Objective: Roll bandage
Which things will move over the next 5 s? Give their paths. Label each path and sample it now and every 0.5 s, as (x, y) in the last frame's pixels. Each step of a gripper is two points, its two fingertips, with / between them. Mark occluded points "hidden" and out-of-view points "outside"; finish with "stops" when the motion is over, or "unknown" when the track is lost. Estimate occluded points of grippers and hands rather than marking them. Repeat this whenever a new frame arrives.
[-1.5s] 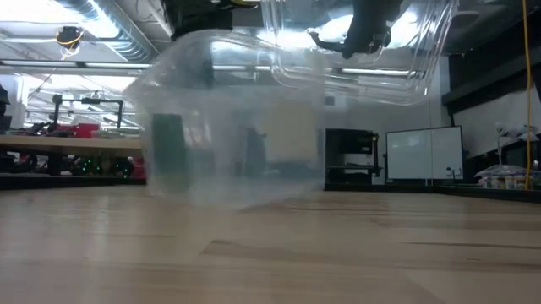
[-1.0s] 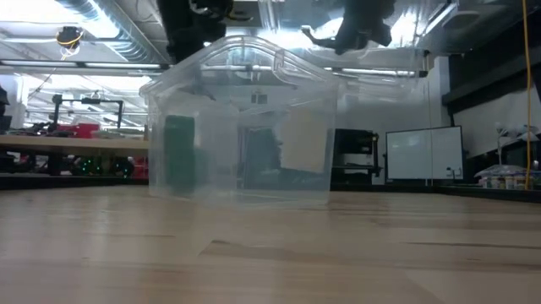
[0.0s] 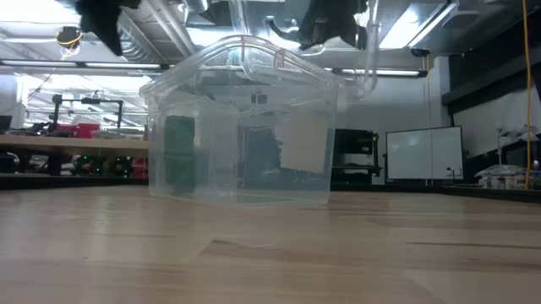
clear plastic bin: (241, 127) (241, 127) (241, 127) (246, 126) (253, 126) (258, 127) (253, 129) stops
clear plastic lid: (303, 31) (296, 34) (289, 37) (287, 38) (282, 42) (269, 51) (261, 59) (255, 67) (252, 76) stops
robot's left gripper: (122, 55)/(122, 55) (116, 79)/(117, 79) (119, 105)/(119, 105) (148, 109)/(148, 109) (187, 121)/(187, 121) (189, 123)/(189, 123) (190, 124)/(190, 124) (189, 125)/(189, 125) (165, 115)/(165, 115) (155, 79)/(155, 79) (153, 60)/(153, 60)
robot's right gripper: (297, 44)/(301, 49) (287, 32)/(290, 38) (280, 52)/(284, 58) (279, 56)/(283, 61) (278, 57)/(282, 62) (275, 74)/(279, 78) (262, 86)/(267, 91) (254, 80)/(263, 89) (254, 81)/(263, 90) (247, 74)/(256, 83) (251, 77)/(258, 84)

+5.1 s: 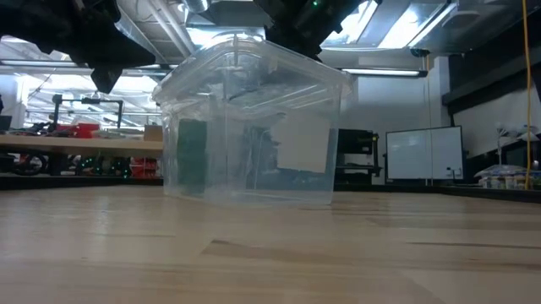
robot's left gripper: (154, 60)/(154, 60) (160, 64)/(160, 64) (140, 10)/(140, 10) (108, 5)/(108, 5) (135, 42)/(135, 42) (133, 60)/(133, 60) stops
robot's right gripper: (252, 79)/(259, 85) (284, 69)/(290, 73) (380, 65)/(385, 66) (417, 83)/(420, 89) (426, 103)/(422, 110) (443, 121)/(434, 129) (454, 157)/(445, 161) (456, 161)/(446, 165) (448, 148)/(440, 153) (433, 101)/(426, 109) (438, 65)/(430, 75)

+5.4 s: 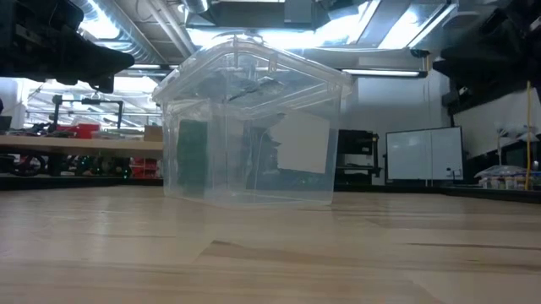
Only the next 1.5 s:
robot's right gripper: (440, 54)/(432, 65) (435, 63)/(428, 73) stops

